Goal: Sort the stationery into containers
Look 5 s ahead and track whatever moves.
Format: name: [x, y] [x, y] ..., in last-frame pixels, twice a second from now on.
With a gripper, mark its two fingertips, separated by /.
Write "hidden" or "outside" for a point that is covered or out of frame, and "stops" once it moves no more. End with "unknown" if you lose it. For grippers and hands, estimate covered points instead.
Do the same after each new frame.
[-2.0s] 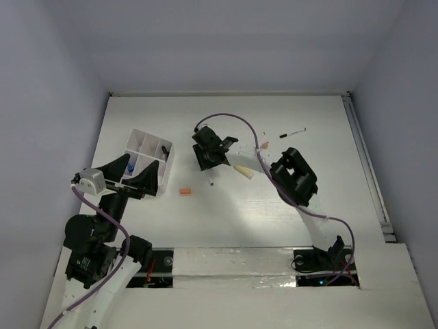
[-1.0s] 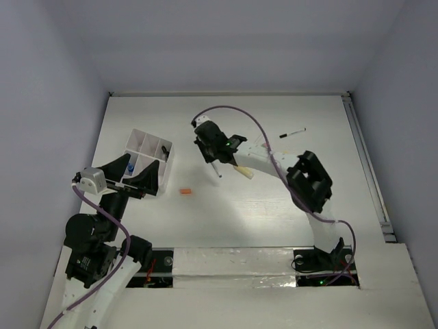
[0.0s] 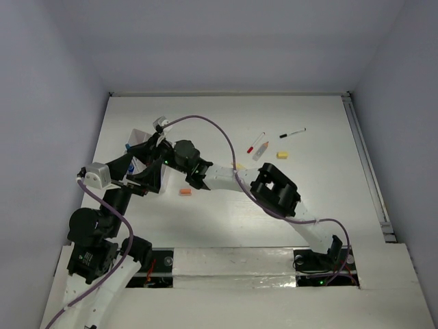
blue-capped marker: [136, 160] [139, 161] [144, 165] stops
red-capped marker: [256, 143] [256, 143] [256, 143] [256, 143] [256, 143] [256, 143] [255, 142] [248, 142] [238, 143] [237, 143] [185, 130]
robot's right gripper: [130, 146]/[130, 146] [134, 149]/[134, 149] [132, 152]/[138, 147] [197, 120]/[203, 118] [257, 120]/[267, 121] [257, 132]/[267, 132] [256, 136]/[262, 136] [243, 133]/[247, 133] [231, 135]/[236, 134] [235, 133]/[235, 133] [172, 116]/[172, 116]

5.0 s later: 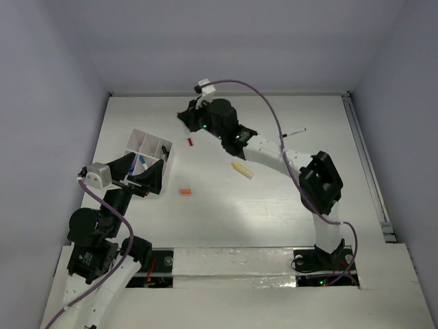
red-capped marker: [185, 130] [147, 152] [140, 158] [146, 165] [150, 169] stops
black-capped marker: [293, 133] [293, 133] [293, 133] [293, 133] hidden [293, 133] [293, 133] [293, 132] [292, 130] [282, 117] [198, 135]
robot's left gripper: [135, 152]/[162, 158] [135, 152]/[163, 159] [136, 152]/[163, 159] [136, 152]/[163, 159] [136, 152]/[163, 160] [138, 155]/[164, 166] [138, 157]/[164, 169] [138, 157]/[164, 169] [138, 157]/[164, 169] [141, 155]/[167, 167] [139, 152]/[166, 160]
robot's right gripper: [180, 114]/[180, 114] [133, 143]/[133, 143] [133, 140]/[133, 140] [134, 148]/[141, 143] [186, 119]/[193, 117] [291, 128]/[300, 132] [296, 128]/[305, 132] [296, 129]/[300, 130] [295, 127]/[295, 127] [291, 116]/[291, 116] [180, 119]/[180, 119]

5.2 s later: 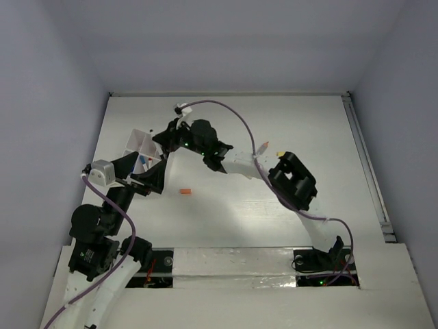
black-capped marker: [157, 145] [139, 151] [137, 159] hidden [147, 171] [147, 171] [147, 171] hidden hidden [147, 171] [147, 171]
yellow highlighter: [242, 170] hidden [242, 170] [242, 170] [242, 170] [243, 170] [244, 170] [243, 167] [236, 160] [227, 157] [224, 157]
robot's left gripper: [138, 151]/[165, 158] [139, 151]/[167, 158] [140, 151]/[167, 159] [140, 151]/[167, 159] [141, 151]/[168, 160] [147, 150]/[173, 159] [150, 150]/[176, 158] [163, 151]/[187, 159] [192, 159]/[210, 163] [218, 167]/[233, 169] [228, 164]/[229, 164]
robot's right gripper: [155, 135]/[155, 135] [137, 138]/[137, 138] [132, 153]/[134, 151] [139, 152]/[145, 147] [232, 123]/[241, 122] [237, 163]/[248, 158] [235, 167]/[246, 162] [237, 166]/[240, 164] [232, 149]/[235, 148] [221, 151]/[224, 150] [221, 150]/[224, 149]

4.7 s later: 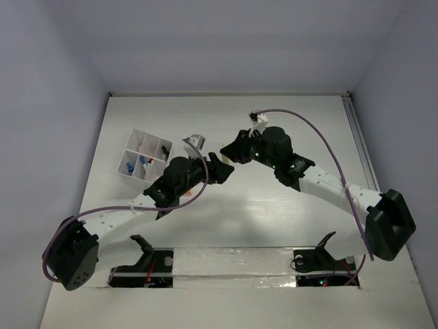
yellow highlighter: [225, 158] [222, 157] [215, 158] [207, 155] [197, 154] [193, 156] [193, 156] [194, 156] [196, 156] [204, 158] [208, 158]
yellow highlighter cap: hidden hidden [282, 155] [282, 155] [282, 155] [281, 155] [281, 153] [282, 153] [275, 146] [240, 140] [222, 137]
robot's left gripper: [221, 165]/[232, 167] [227, 163]/[229, 164] [214, 165]/[216, 166] [208, 165]/[210, 167] [198, 162]/[201, 164] [194, 164]/[196, 166] [193, 164]/[195, 166] [193, 164]/[196, 166] [196, 165]/[199, 166] [206, 167]/[208, 168] [209, 164]/[211, 165]
robot's right gripper: [221, 150]/[224, 149] [220, 150]/[224, 149] [241, 139]/[245, 138] [273, 142]/[278, 143] [273, 155]/[290, 159] [272, 152]/[285, 157] [273, 149]/[285, 152] [279, 149]/[287, 150] [281, 147]/[285, 148] [228, 133]/[231, 133] [221, 128]/[224, 128]

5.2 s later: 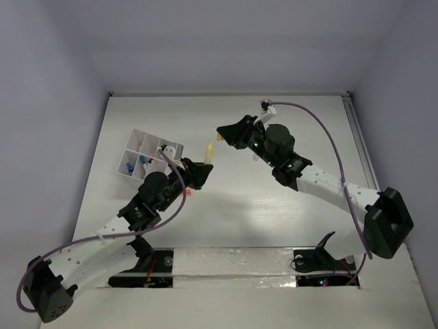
yellow highlighter: [208, 157] [210, 157] [207, 155] [205, 154] [208, 156] [211, 158] [207, 159] [203, 156] [196, 155] [178, 159] [160, 163]
yellow highlighter cap: [220, 136] [213, 134] [209, 138] [206, 141] [209, 144] [213, 147] [209, 148] [205, 144] [196, 143] [176, 147] [158, 152]
robot's left gripper: [208, 163]/[211, 164] [210, 164]/[212, 165] [207, 163]/[209, 163] [205, 161]/[208, 161] [207, 162]/[210, 163] [210, 164]/[213, 165] [205, 166]/[208, 167] [203, 164]/[205, 165] [179, 161]/[190, 164] [146, 153]/[171, 157] [139, 154]/[167, 156]
robot's right gripper: [219, 126]/[223, 126] [212, 125]/[215, 125] [207, 130]/[211, 130] [203, 134]/[207, 134] [206, 139]/[209, 139] [210, 142]/[213, 142] [206, 145]/[209, 145] [201, 139]/[205, 139] [198, 132]/[202, 132] [170, 141]/[174, 141] [154, 145]/[158, 144]

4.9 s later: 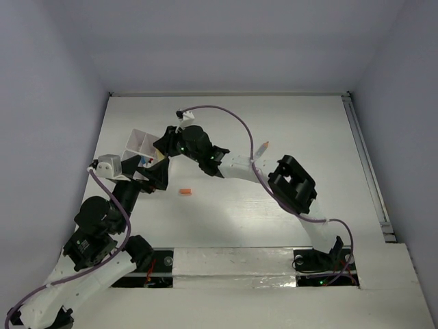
yellow highlighter: [162, 162] [156, 168] [156, 171] [156, 171] [156, 171] [156, 171] [156, 171] [156, 171] hidden hidden hidden
yellow highlighter cap: [159, 150] [154, 157] [156, 160] [156, 161] [156, 161] [156, 161] [156, 161] [156, 161] hidden hidden hidden
orange-tipped grey highlighter: [261, 151] [261, 151] [261, 151] hidden [261, 151] [261, 151] [259, 148] [250, 144] [214, 138] [195, 146] [185, 150]
robot's left gripper: [140, 155]/[168, 157] [138, 151]/[166, 154] [142, 150]/[170, 154] [143, 150]/[170, 154] [149, 149]/[176, 155] [150, 149]/[176, 155] [149, 149]/[176, 155] [163, 149]/[186, 158] [180, 154]/[195, 161] [184, 155]/[195, 159] [187, 156]/[190, 156]
robot's right gripper: [155, 142]/[159, 142] [151, 148]/[155, 147] [149, 153]/[158, 150] [202, 134]/[211, 134] [258, 139]/[277, 142] [256, 145]/[269, 147] [256, 146]/[263, 146] [251, 146]/[255, 147] [205, 132]/[209, 131] [187, 140]/[191, 138] [181, 144]/[185, 142]

